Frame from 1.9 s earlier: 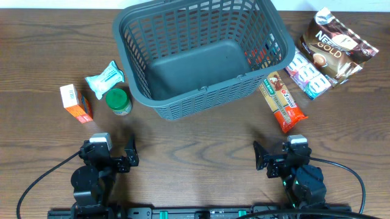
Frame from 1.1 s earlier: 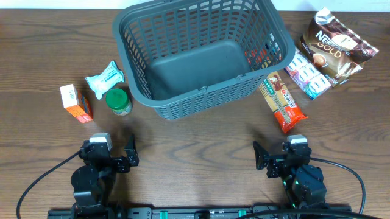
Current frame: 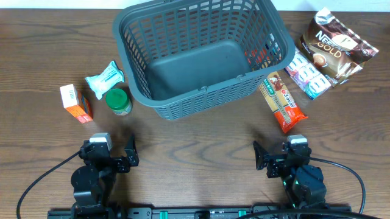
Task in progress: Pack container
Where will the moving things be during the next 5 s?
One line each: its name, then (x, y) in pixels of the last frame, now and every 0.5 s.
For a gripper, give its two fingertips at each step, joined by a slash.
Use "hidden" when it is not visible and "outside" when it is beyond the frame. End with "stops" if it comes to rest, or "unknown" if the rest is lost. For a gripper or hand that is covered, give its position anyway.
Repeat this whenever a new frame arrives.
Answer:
grey plastic basket: (204, 56) (204, 56) (204, 56) (204, 56) (204, 56) (204, 57) (210, 59) stops
right gripper: (255, 142)/(303, 142) (251, 139)/(292, 148) (251, 127)/(292, 137) (252, 58)/(285, 57) (259, 40)/(281, 32) (261, 56)/(280, 46) (255, 72)/(277, 66) (252, 74)/(277, 71) (317, 12)/(344, 12) (349, 21)/(370, 12) (339, 38)/(360, 20)

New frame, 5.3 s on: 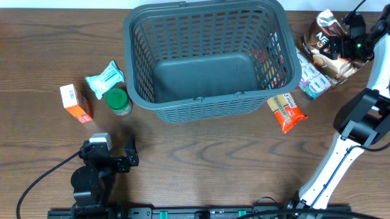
brown and gold Nescafe coffee pouch: (335, 48) (342, 39) (364, 18) (322, 15) (270, 30) (262, 40) (246, 52) (215, 70) (203, 77) stops
right gripper: (326, 49)/(349, 26) (329, 51)/(339, 38) outside (302, 33)/(296, 13) (276, 32)/(279, 16) (258, 36)/(268, 21) (288, 33)/(298, 18) (336, 23)/(348, 9) (339, 30)/(351, 14) (310, 48)/(322, 29) (288, 62)/(299, 44)

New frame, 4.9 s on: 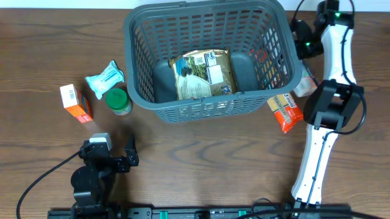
multicoloured Kleenex tissue multipack: (293, 64) (294, 66) (296, 64) (351, 27) (273, 27) (215, 45) (203, 79) (194, 86) stops
right gripper: (288, 62)/(299, 41) (289, 63)/(301, 52) (290, 62)/(302, 52) (343, 23)/(363, 18) (264, 26)/(277, 13) (212, 55)/(216, 31) (213, 70)/(212, 28) (291, 44)/(284, 21) (355, 30)/(366, 12) (321, 51)/(352, 17) (291, 63)/(308, 26)

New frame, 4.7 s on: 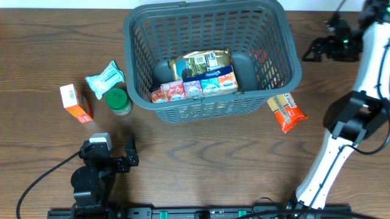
orange San Remo spaghetti packet: (275, 89) (275, 89) (275, 89) (275, 89) (275, 89) (275, 89) (275, 89) (276, 86) (306, 76) (319, 46) (250, 48)
right gripper: (303, 59)/(329, 26) (283, 66)/(294, 26) (283, 76)/(295, 37) (280, 91)/(296, 53) (273, 100)/(294, 71) (266, 109)/(291, 89) (272, 106)/(288, 94) (273, 103)/(288, 92) (295, 91)/(312, 86) (313, 55)/(330, 54) (256, 57)/(269, 50)

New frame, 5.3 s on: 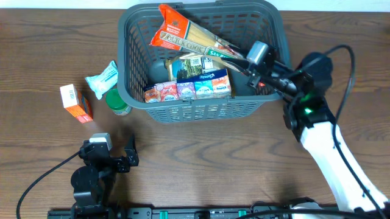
orange San Remo spaghetti packet: (208, 49) (205, 58) stops
left gripper: (132, 136)/(87, 141) (132, 136)/(87, 141) (132, 136)/(87, 141) (132, 136)/(87, 141) (132, 136)/(87, 141) (133, 136)/(87, 141) (134, 134)/(88, 140) (119, 132)/(69, 143) (86, 104)/(28, 132) (83, 81)/(28, 98) (84, 90)/(44, 99)
right gripper: (222, 59)/(232, 47) (219, 59)/(255, 17) (249, 92)/(286, 68) (272, 131)/(320, 132) (279, 150)/(329, 155) stops

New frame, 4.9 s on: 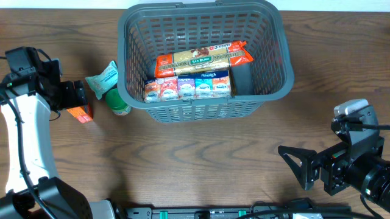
small orange and white box: (76, 103) (76, 103) (75, 103) (65, 88) (83, 45) (138, 33) (148, 33) (153, 40) (153, 53) (153, 58) (153, 58)
left gripper: (83, 90)/(43, 99) (85, 91)/(51, 101) (81, 96)/(62, 104) (70, 82)/(51, 90) (83, 48)/(63, 49) (134, 47)/(117, 34) (146, 48)/(134, 32) (118, 54)/(106, 39) (63, 62)/(48, 50) (65, 77)/(48, 66) (103, 97)/(87, 84)

